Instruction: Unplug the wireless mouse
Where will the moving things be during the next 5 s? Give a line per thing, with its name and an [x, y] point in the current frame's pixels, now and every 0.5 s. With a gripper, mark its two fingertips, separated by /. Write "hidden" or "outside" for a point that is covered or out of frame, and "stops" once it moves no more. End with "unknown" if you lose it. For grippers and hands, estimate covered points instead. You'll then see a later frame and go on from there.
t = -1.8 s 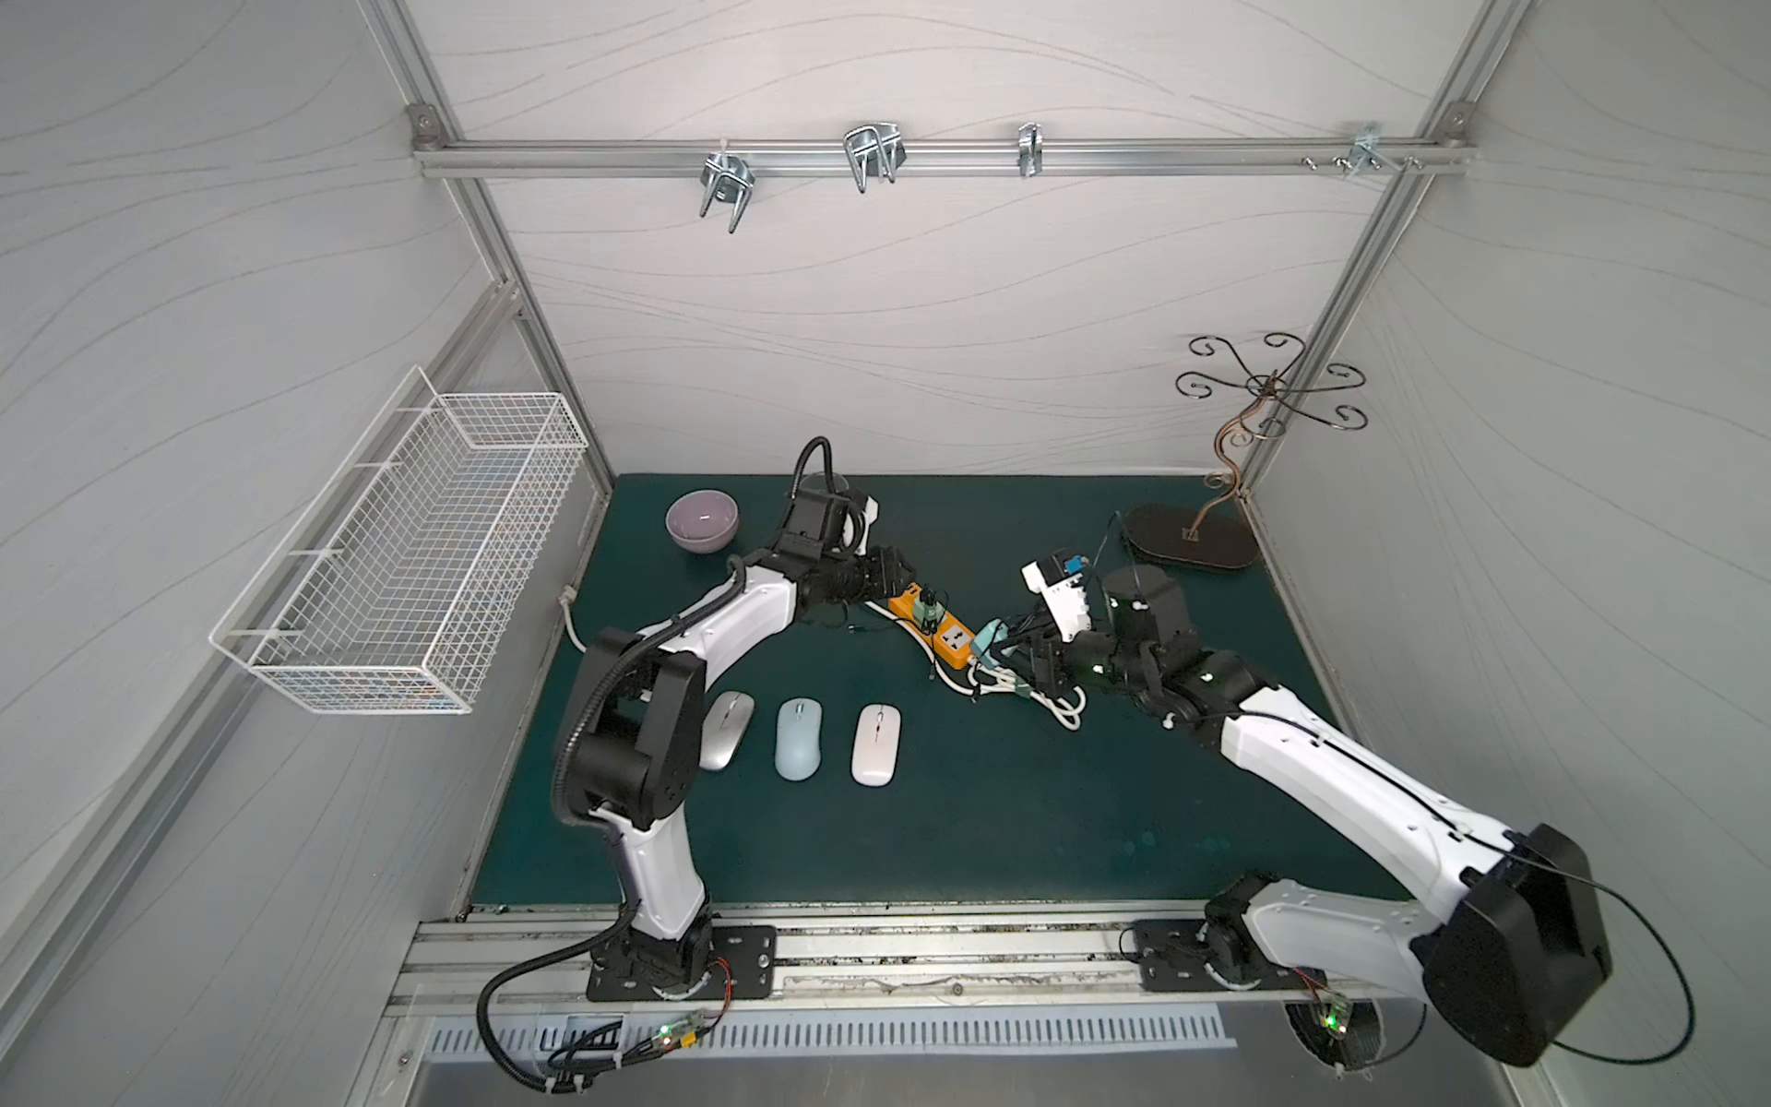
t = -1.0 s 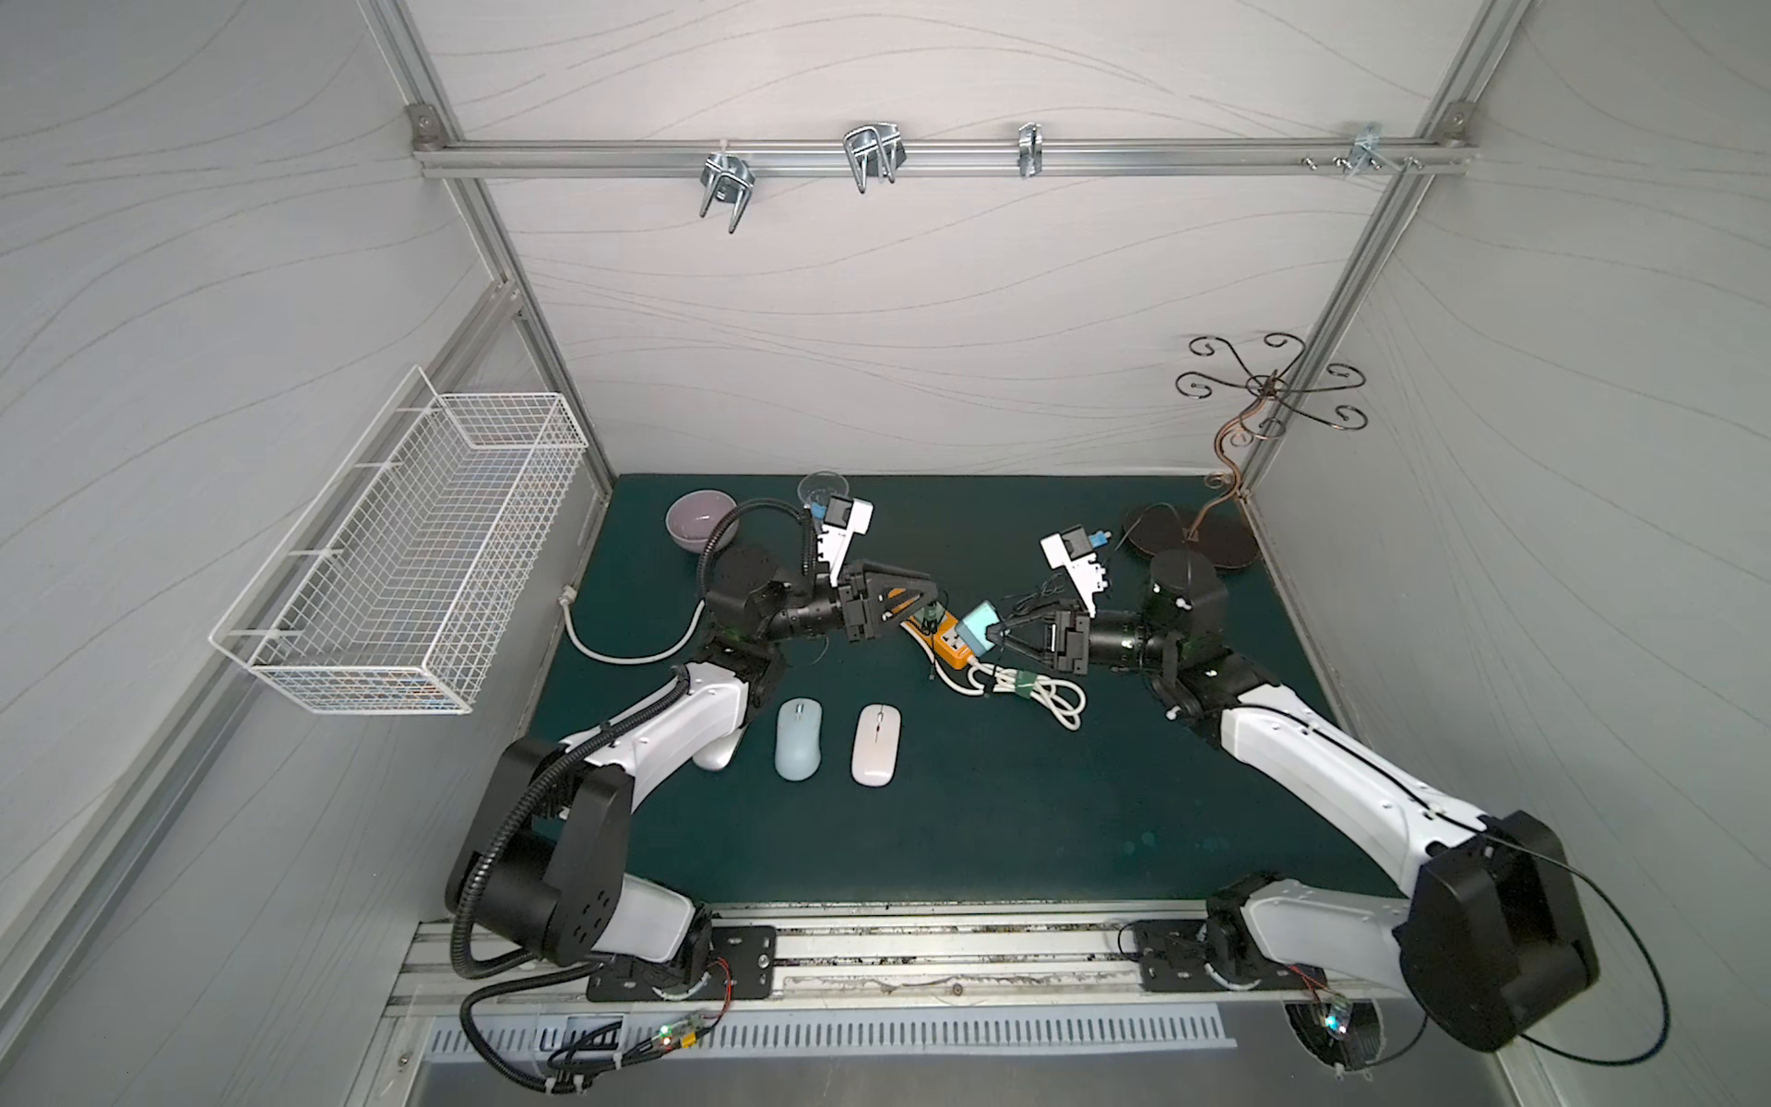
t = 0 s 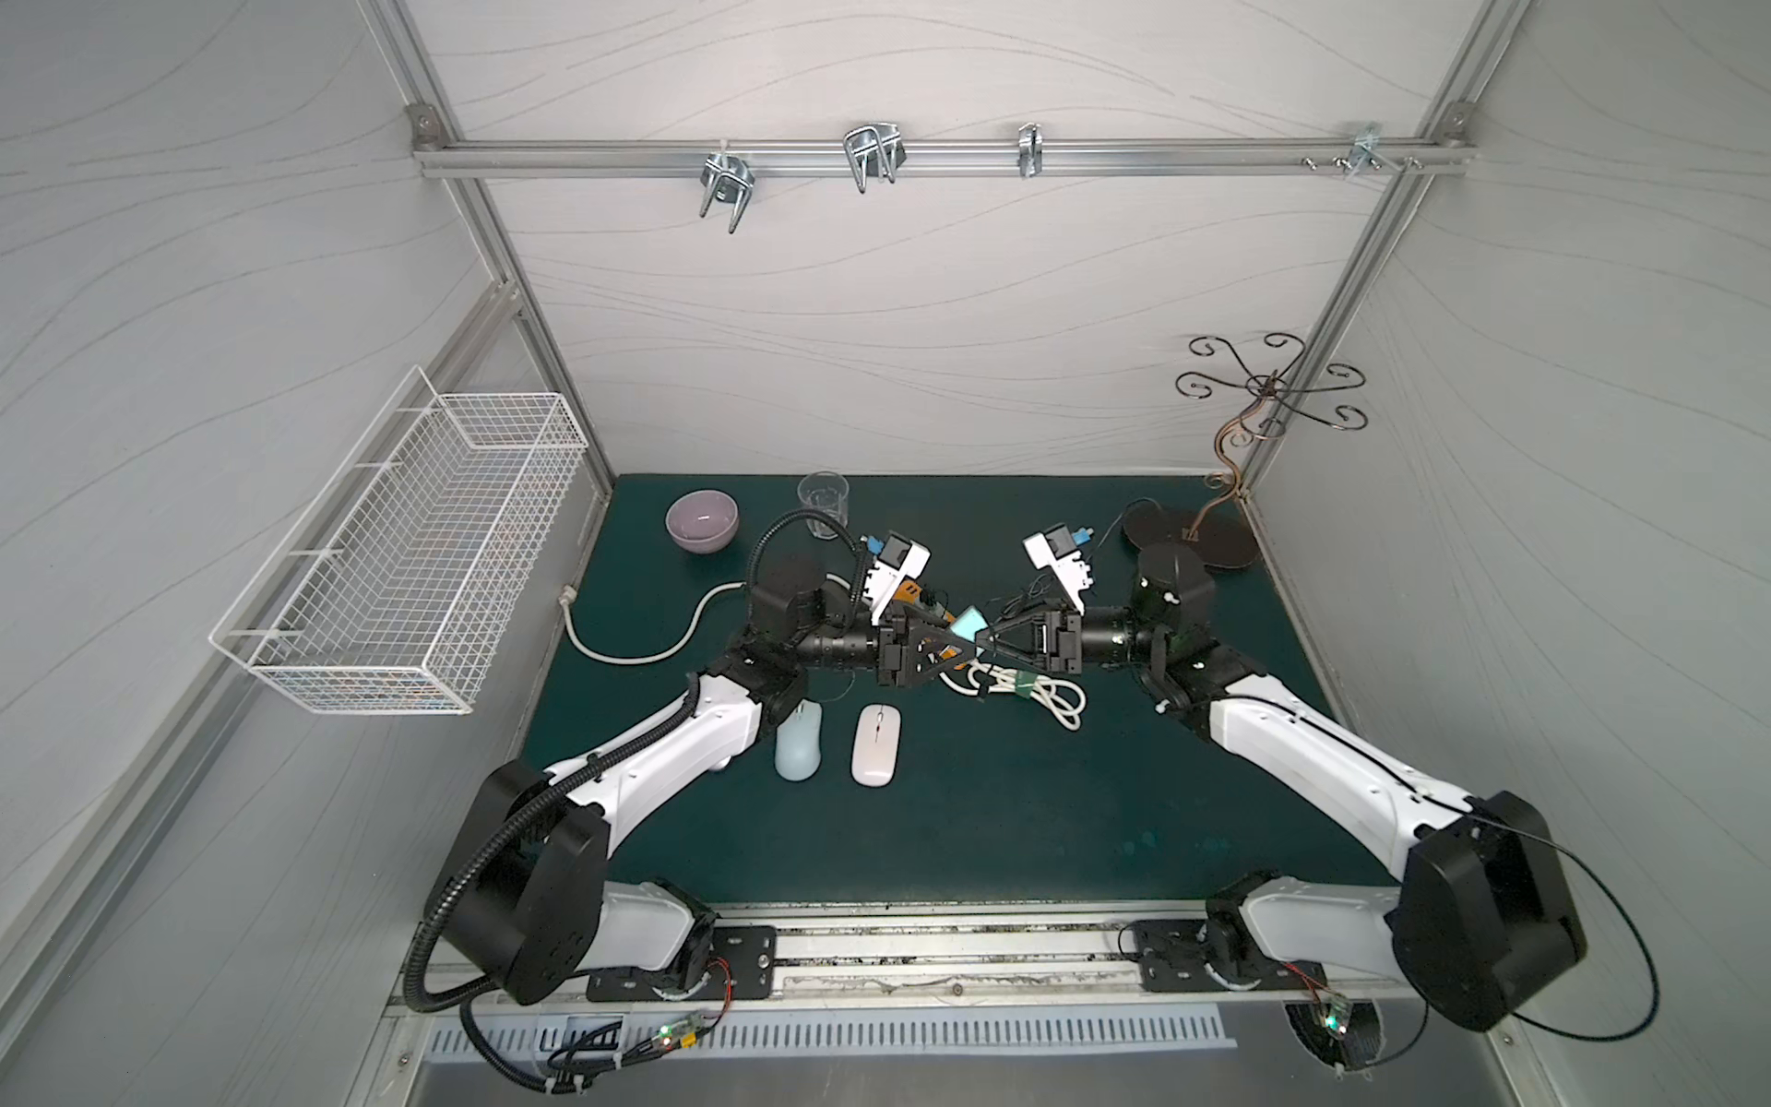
teal USB charger cube: [969, 625] [969, 631] [969, 628] [965, 631] [963, 634] [966, 631] [969, 631] [974, 642] [971, 661] [968, 680] [963, 685]
bundled black USB cable: [1010, 609] [1010, 612] [1010, 609] [1008, 607] [1007, 606] [1007, 603] [1010, 603] [1013, 612] [1010, 633] [1007, 655] [1002, 660]
left gripper: [971, 617]/[969, 650] [974, 628]/[971, 650] [974, 634]/[971, 648] [971, 637]/[967, 651] [969, 639]/[963, 653] [971, 637]/[966, 650] [974, 637]/[969, 650] [980, 650]/[974, 664] [977, 668]/[971, 683] [974, 686]/[968, 702] [968, 691]/[962, 707]
right gripper: [982, 623]/[980, 642] [982, 625]/[977, 650] [991, 617]/[982, 661] [1008, 611]/[1001, 649] [1010, 614]/[1005, 645] [993, 609]/[993, 634] [985, 606]/[988, 625] [991, 614]/[993, 631] [999, 602]/[1002, 618] [1007, 589]/[1011, 605] [1008, 582]/[1013, 601]

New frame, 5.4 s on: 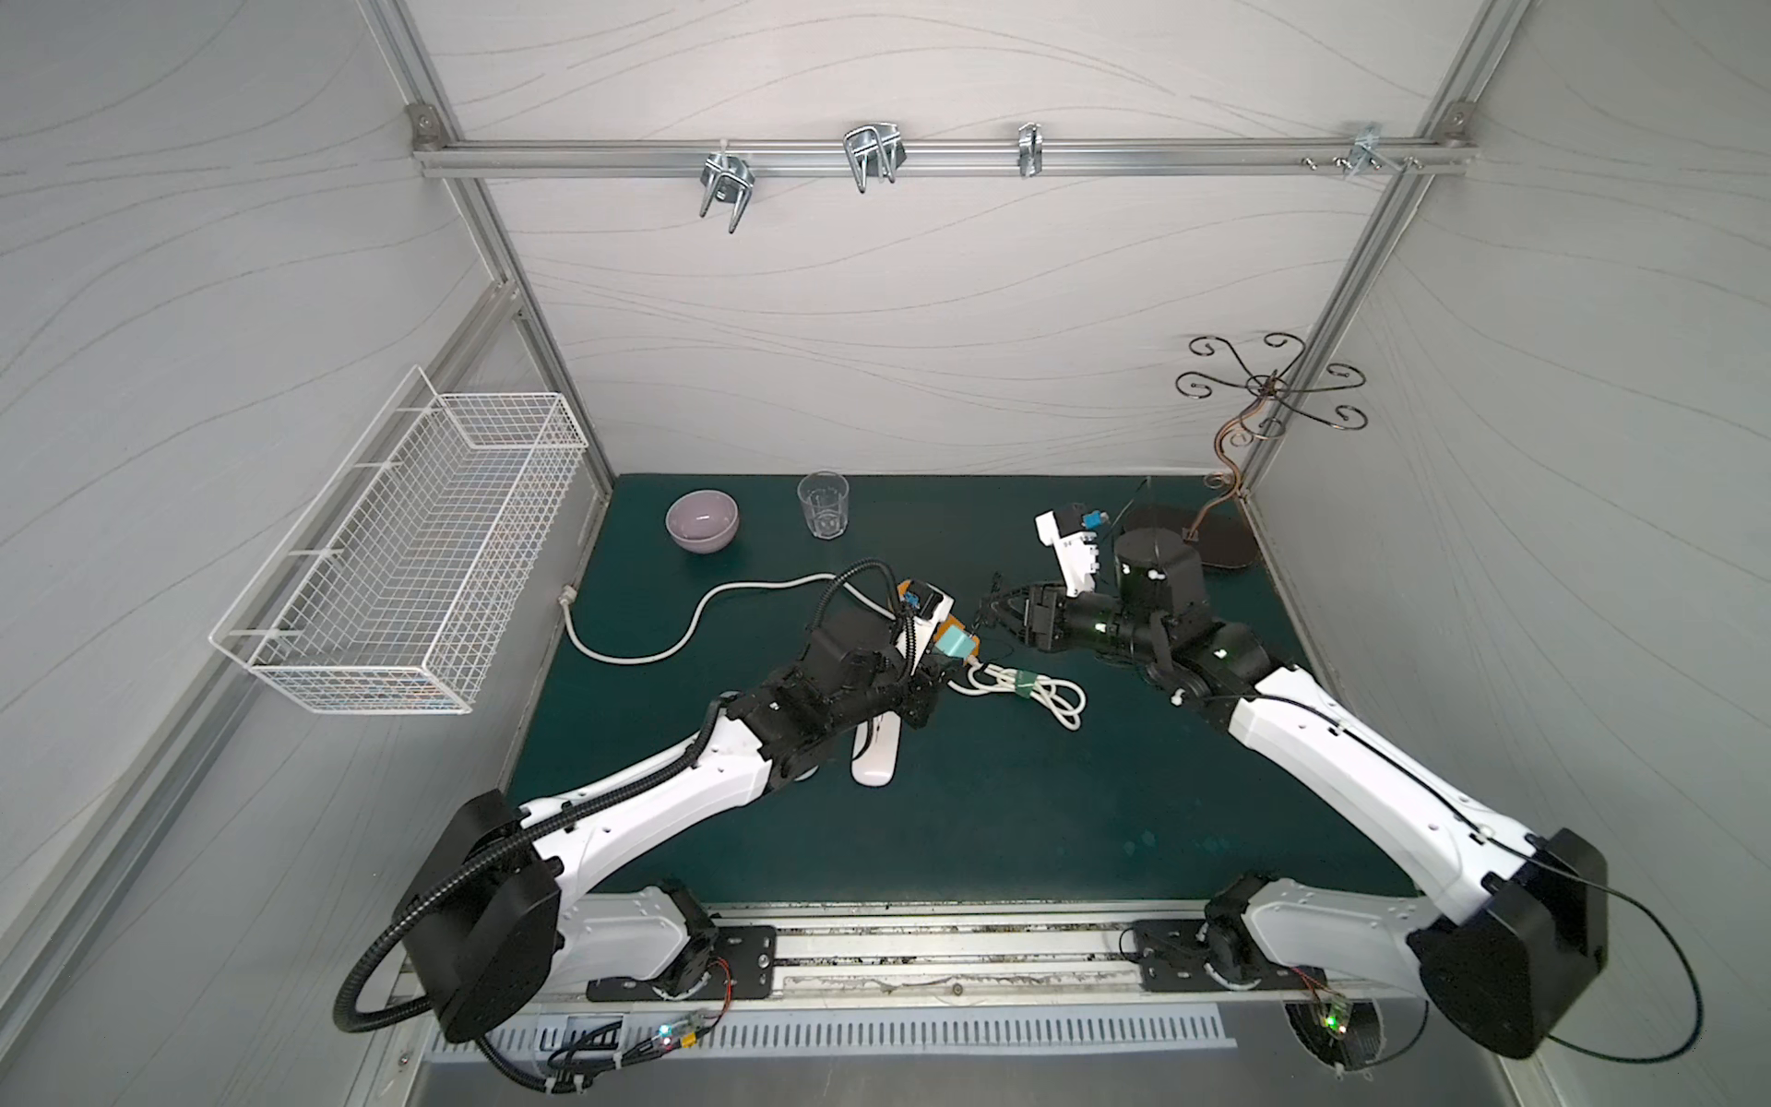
teal USB charger cube: [952, 645] [930, 637] [921, 634] [926, 638] [927, 639] [925, 642] [924, 648] [922, 655] stops
bundled black USB cable: [991, 612] [963, 598] [954, 592] [959, 594] [958, 597] [957, 599] [966, 592] [989, 572] [1033, 562] [1114, 581] [1122, 586]
left gripper: [955, 653]/[946, 667] [927, 645]/[935, 657] [916, 642]/[930, 653] [918, 646]/[932, 658] [919, 648]/[933, 659] [919, 649]/[933, 660] [918, 653]/[932, 664] [915, 661]/[931, 672] [912, 667]/[929, 678] stops
right gripper: [988, 598]/[991, 625] [976, 610]/[979, 639] [959, 606]/[962, 637] [944, 601]/[946, 627] [939, 601]/[941, 621] [938, 604]/[941, 620] [948, 595]/[950, 609] [972, 567]/[974, 581] [1018, 552]/[1021, 566] [1099, 572]/[1105, 586] [1106, 575]/[1112, 589]

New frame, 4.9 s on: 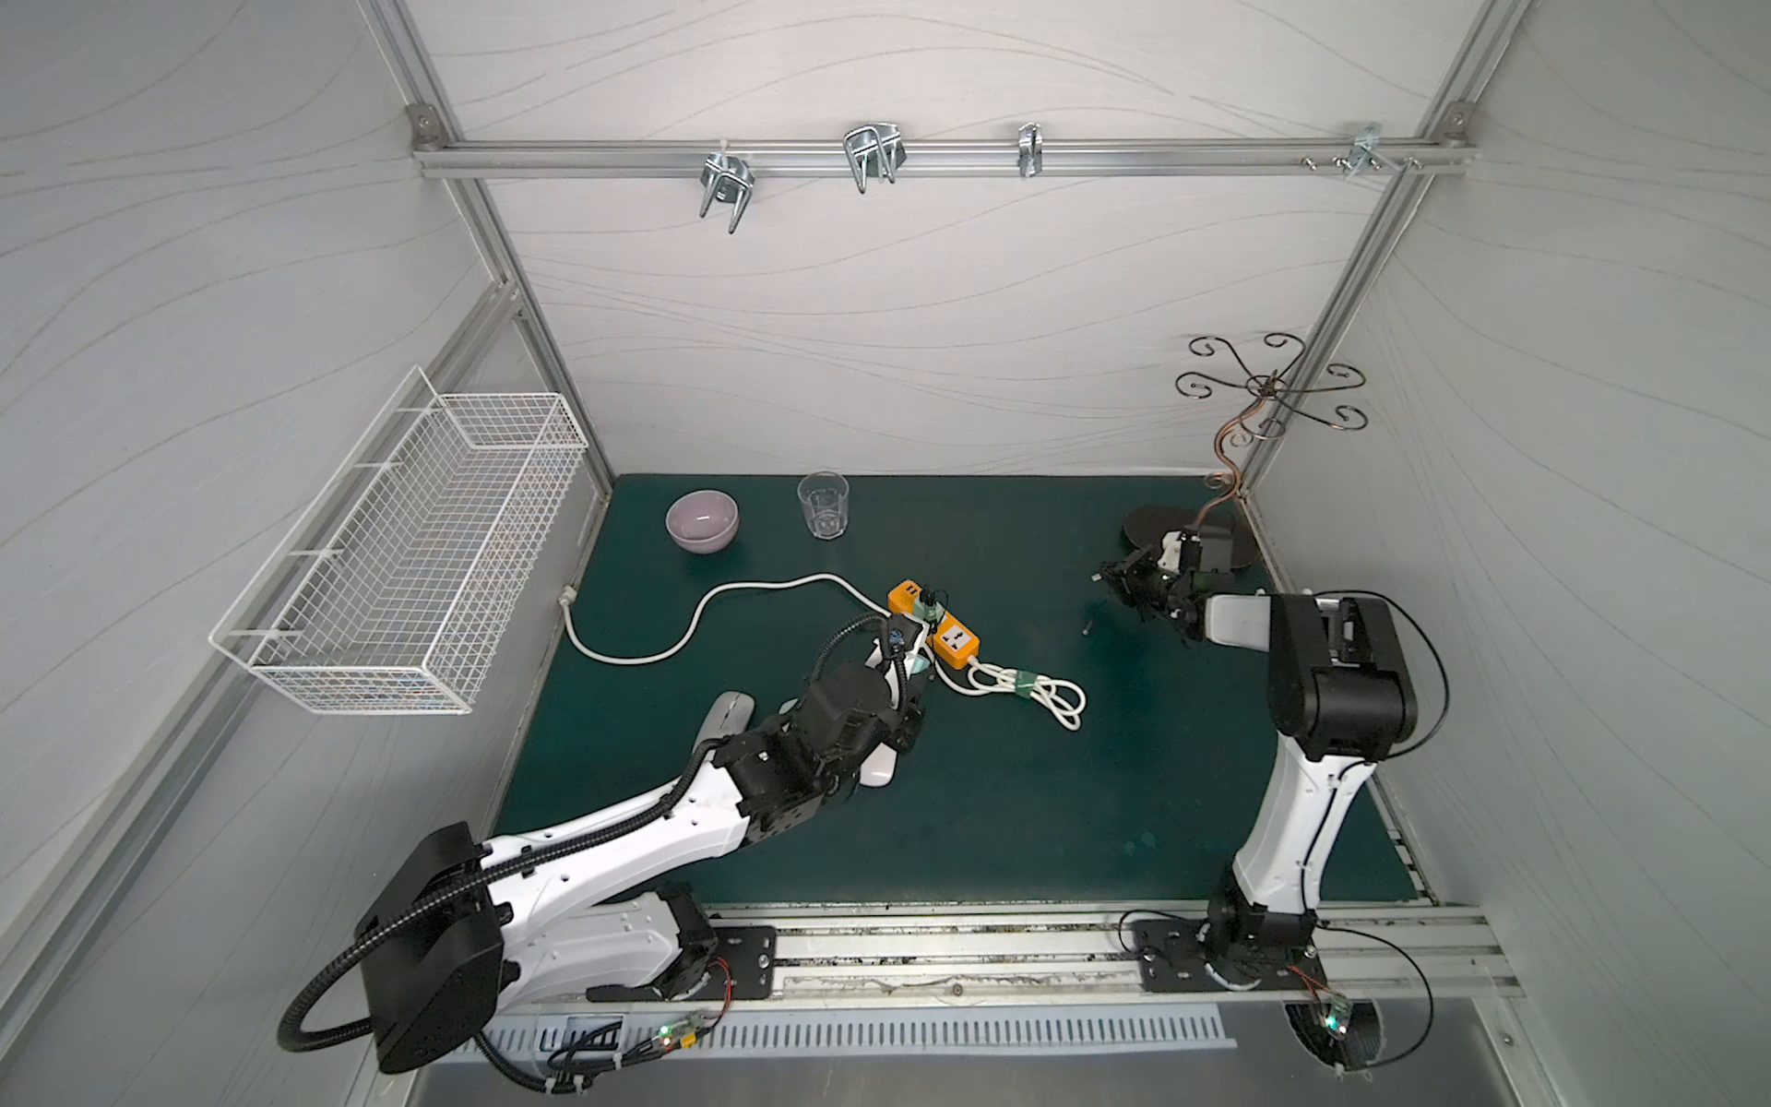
teal USB charger cube: [913, 664] [910, 667] [910, 670] hidden hidden hidden hidden hidden hidden hidden [966, 742]
bundled black USB cable: [1118, 581] [1137, 603] stops
left gripper: [905, 670]/[924, 681] [902, 673]/[921, 684] [902, 675]/[921, 686] [933, 698]/[942, 719] [964, 721]/[963, 751] [980, 742]/[972, 775] [984, 754]/[973, 787] [976, 760]/[965, 793] [970, 757]/[959, 790] [964, 741]/[954, 776] [969, 729]/[961, 763]
right gripper: [1101, 570]/[1107, 584] [1126, 592]/[1132, 609] [1132, 592]/[1135, 614] [1134, 597]/[1133, 620] [1136, 601]/[1132, 626] [1136, 603]/[1131, 629] [1132, 605]/[1125, 632] stops

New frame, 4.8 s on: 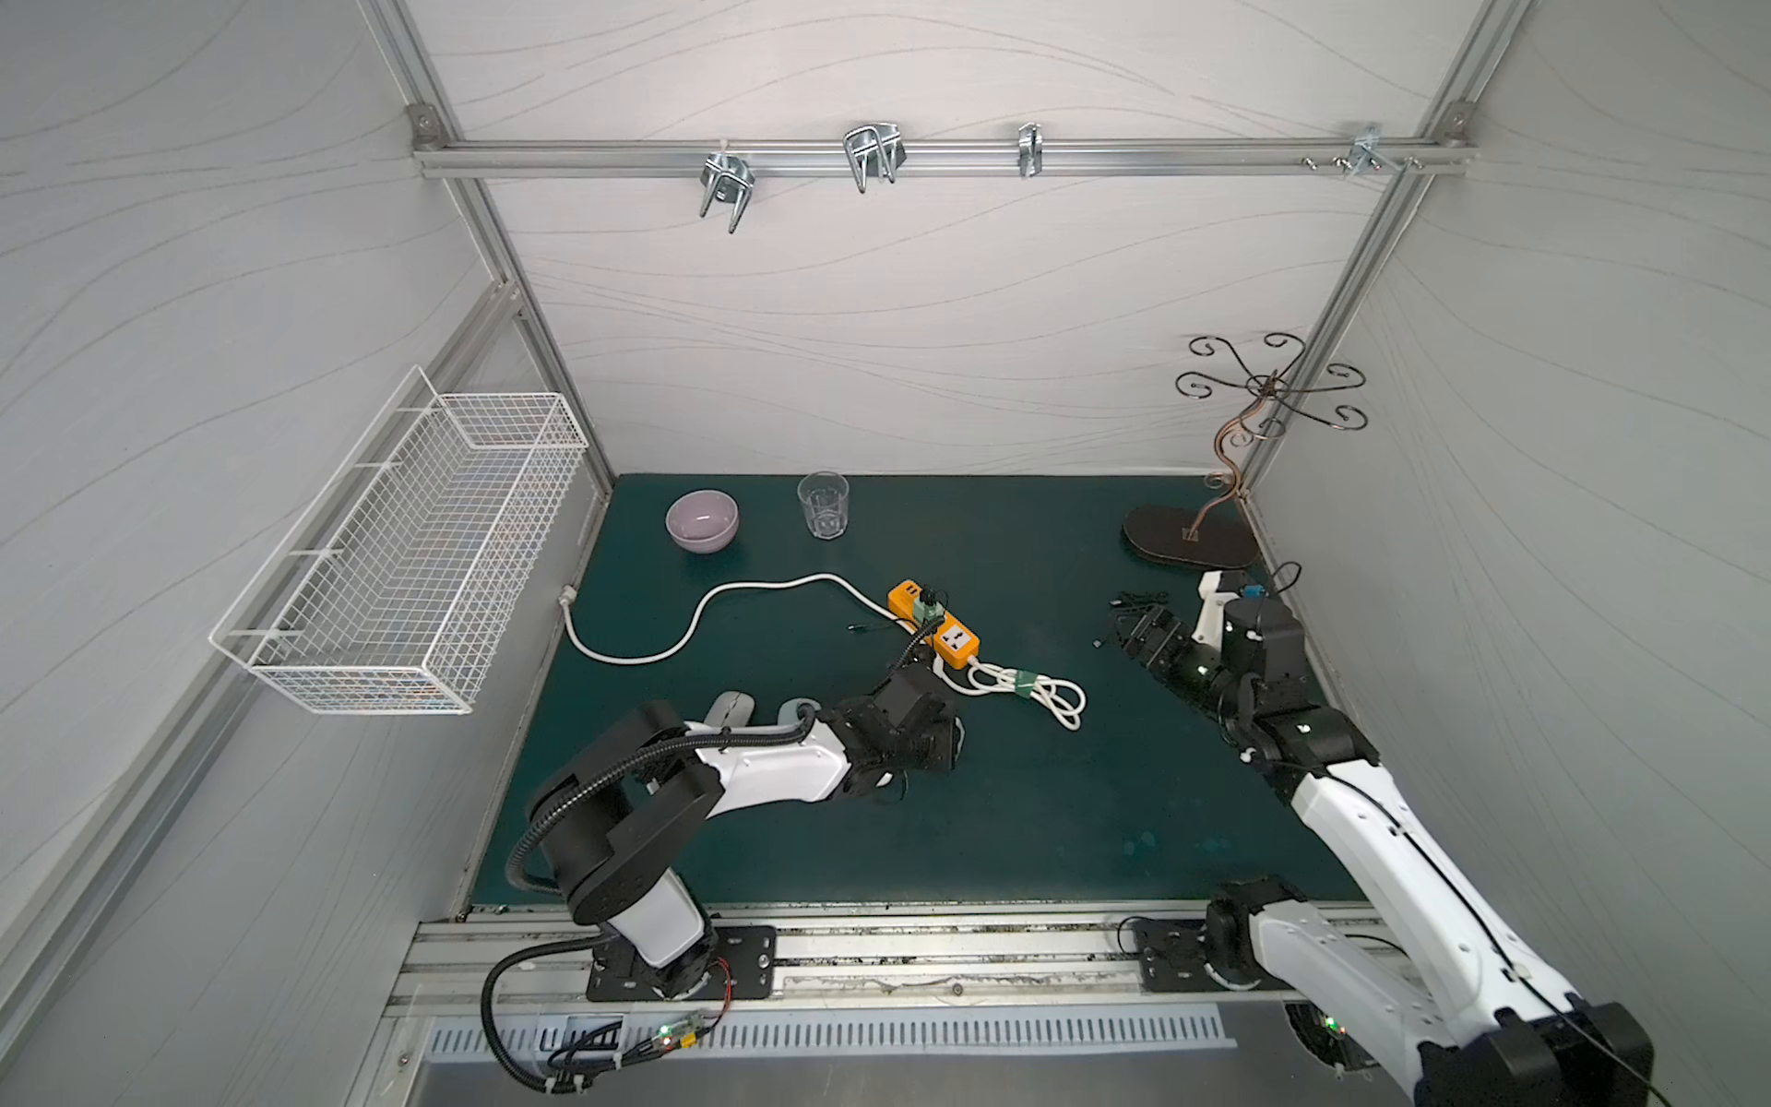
left gripper: [960, 731]/[952, 767] [977, 731]/[969, 765] [966, 724]/[957, 758] [924, 695]/[916, 724] [855, 592]/[838, 620] [902, 567]/[888, 595] [902, 567]/[888, 595] [904, 570]/[888, 597] [915, 575]/[898, 603] [923, 579]/[907, 607] [927, 582]/[911, 609]
right gripper: [1129, 614]/[1121, 642] [1130, 614]/[1122, 642] [1117, 616]/[1110, 643] [1081, 619]/[1077, 647] [966, 614]/[966, 645] [938, 614]/[946, 642] [919, 603]/[930, 631] stops

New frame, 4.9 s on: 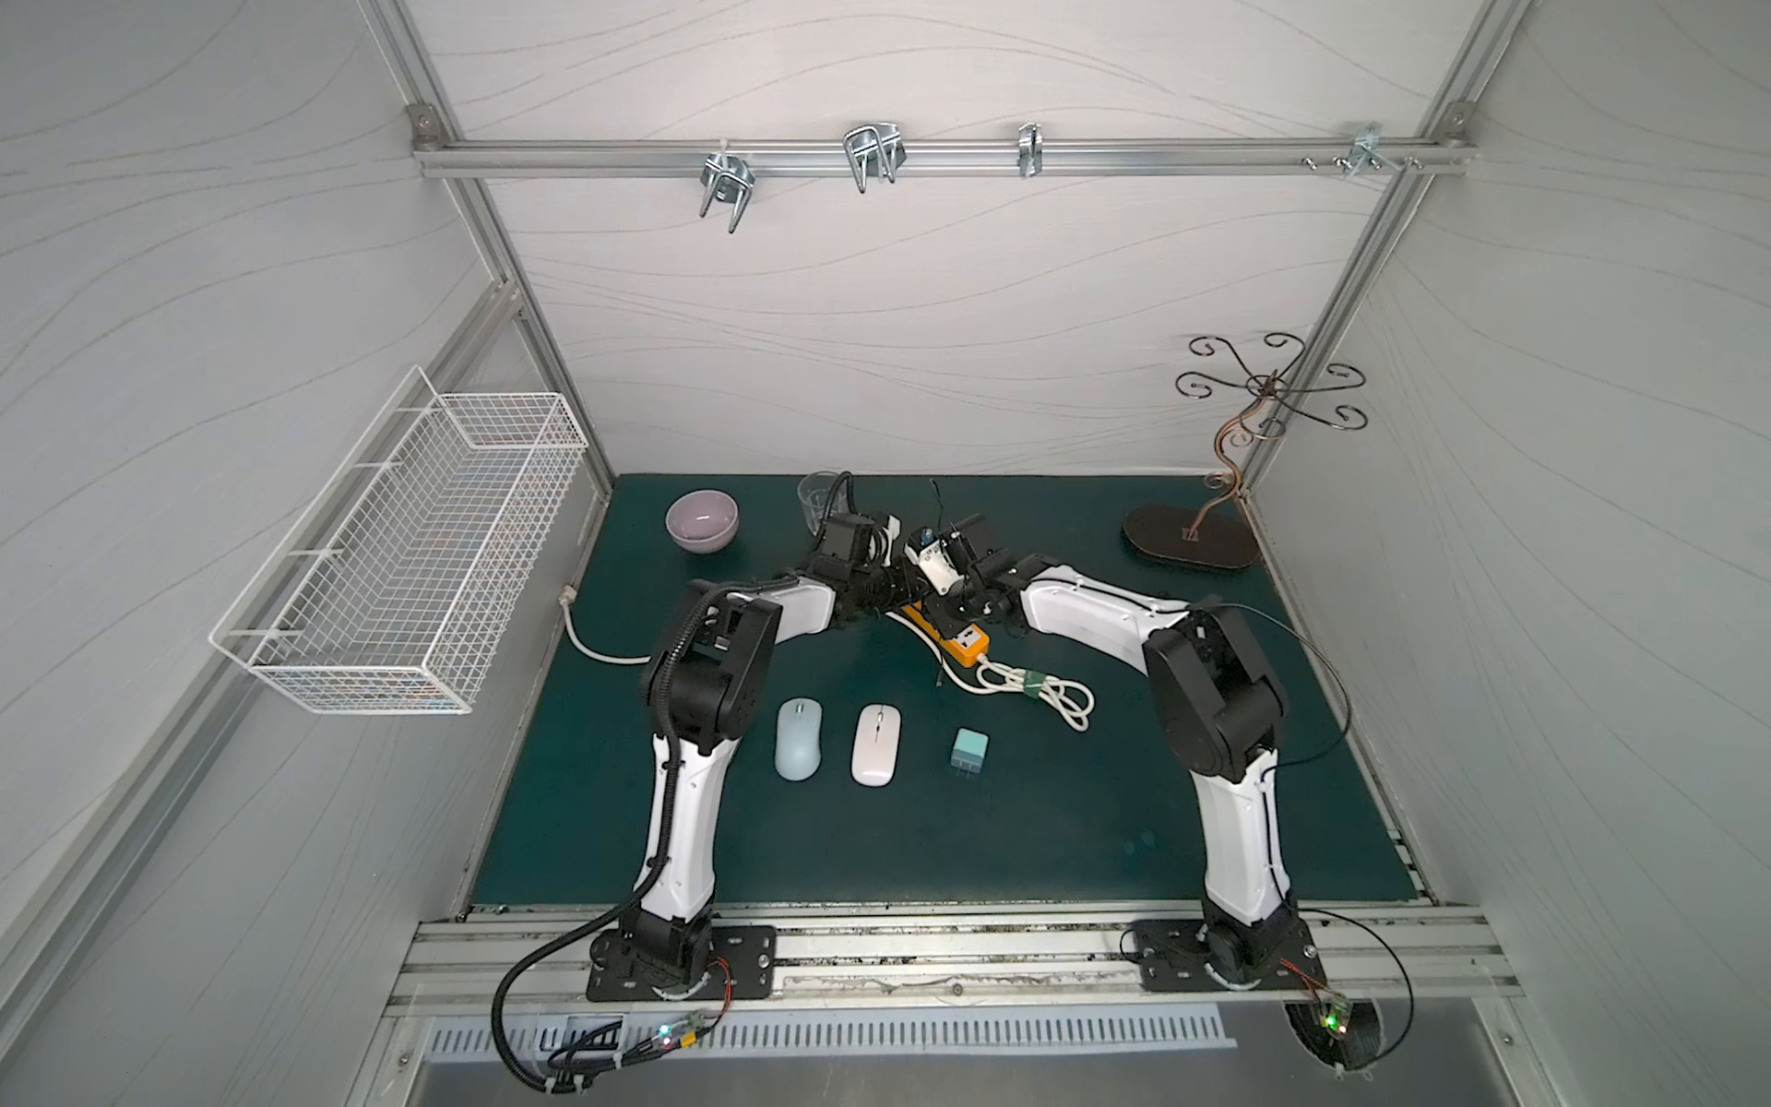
light green USB charger cube: hidden hidden hidden hidden [974, 573] [984, 599] [972, 626] [958, 642] [944, 647] [934, 648] [927, 650]
bundled black USB cable: hidden hidden hidden [951, 587] [970, 569] [987, 588] [978, 613] [965, 628] [956, 633] stops
left gripper: [927, 581]/[910, 609] [929, 583]/[913, 611] [931, 585]/[915, 613] [932, 591]/[917, 620] [930, 603]/[919, 633] [938, 645]/[929, 678] [954, 666]/[940, 699] [957, 662]/[943, 693] [953, 657]/[939, 687] [945, 651]/[938, 680] [933, 653]/[941, 673]
right gripper: [930, 603]/[938, 623] [933, 594]/[941, 613] [936, 584]/[945, 604] [945, 573]/[953, 594] [962, 560]/[970, 585] [976, 585]/[982, 607] [966, 610]/[972, 632] [954, 625]/[960, 647] [941, 633]/[946, 655] [931, 636]/[937, 658] [924, 639]/[930, 661]

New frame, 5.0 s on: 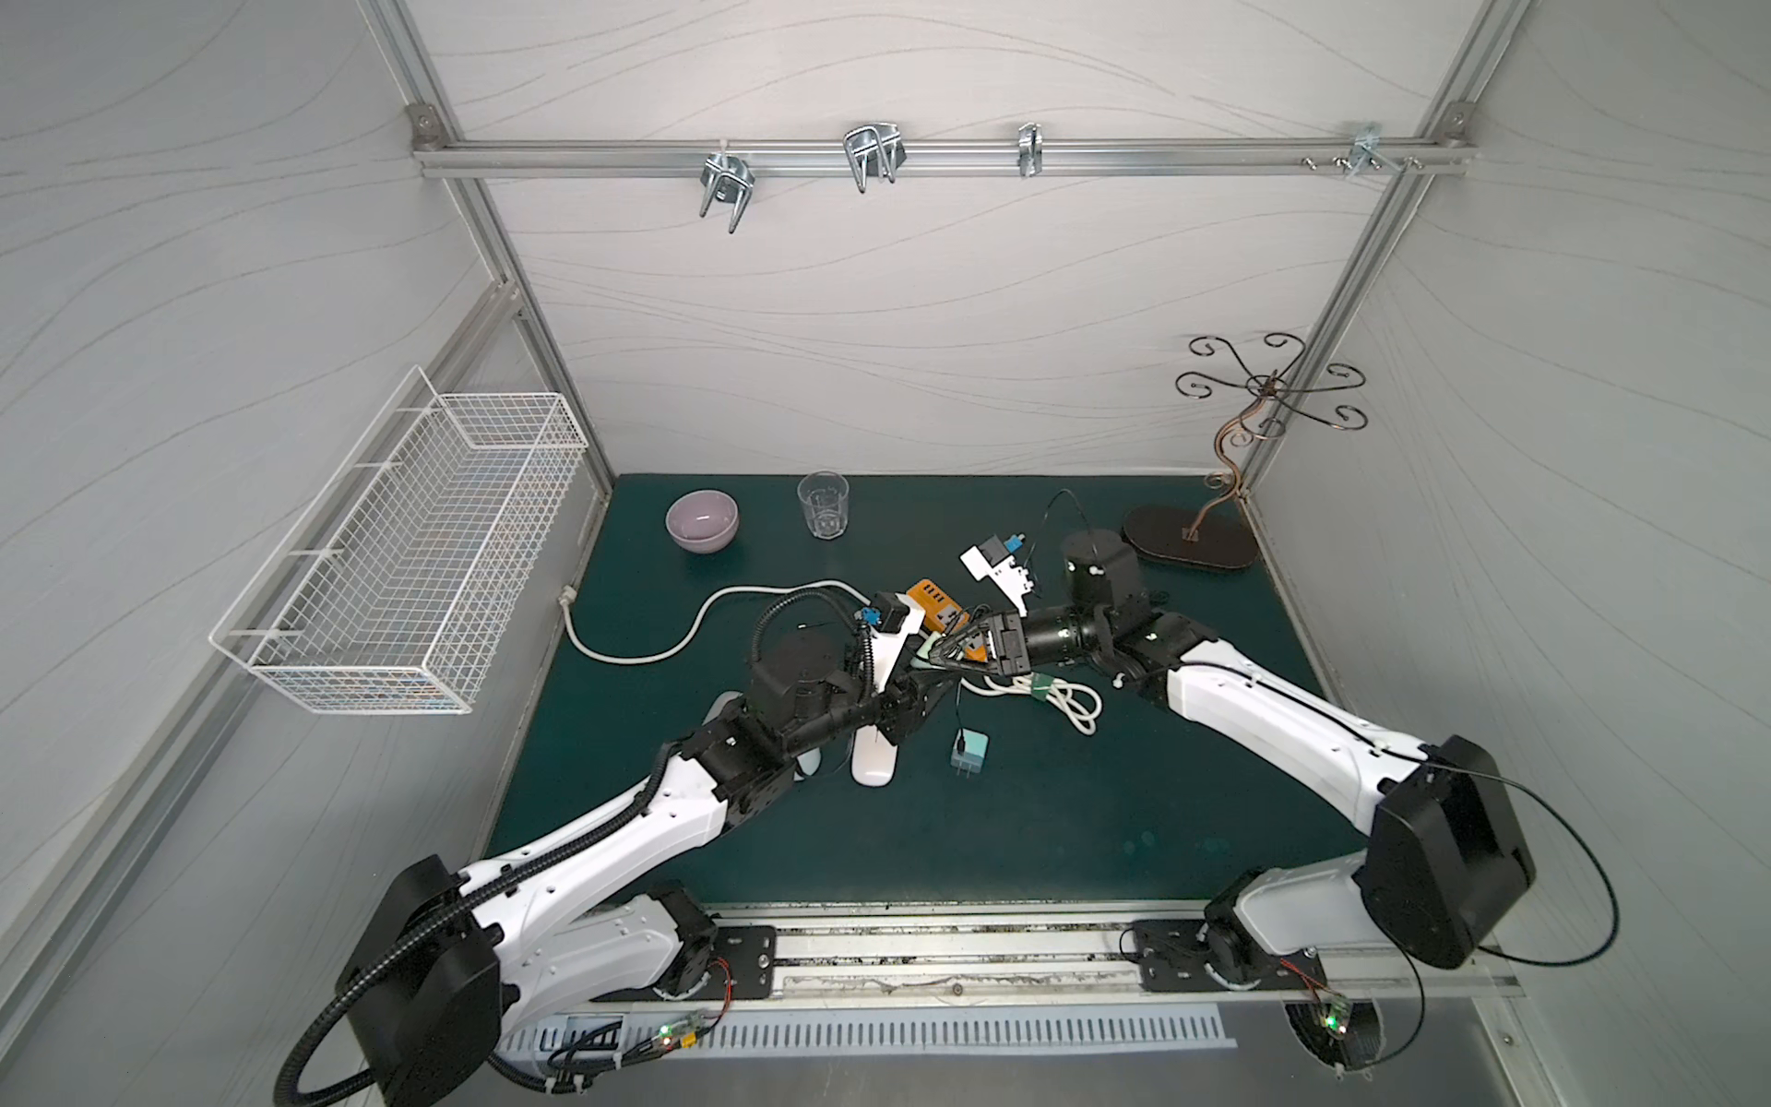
light green USB charger cube: [927, 650] [927, 653] [930, 656] [944, 670] stops
bundled black USB cable: [946, 637] [949, 639] [955, 639] [969, 650] [977, 653] [979, 653] [975, 649] stops
left gripper: [933, 653]/[941, 673] [930, 656]/[938, 673] [933, 659]/[941, 675] [946, 673]/[952, 689] [956, 678]/[961, 695] [960, 678]/[965, 695] [955, 676]/[962, 691] stops
right gripper: [924, 639]/[930, 661] [924, 637]/[933, 667] [971, 601]/[974, 631] [1015, 628]/[1015, 656] [1018, 653]/[1018, 681] [993, 653]/[993, 681] [979, 648]/[979, 676] [969, 642]/[969, 670] stops

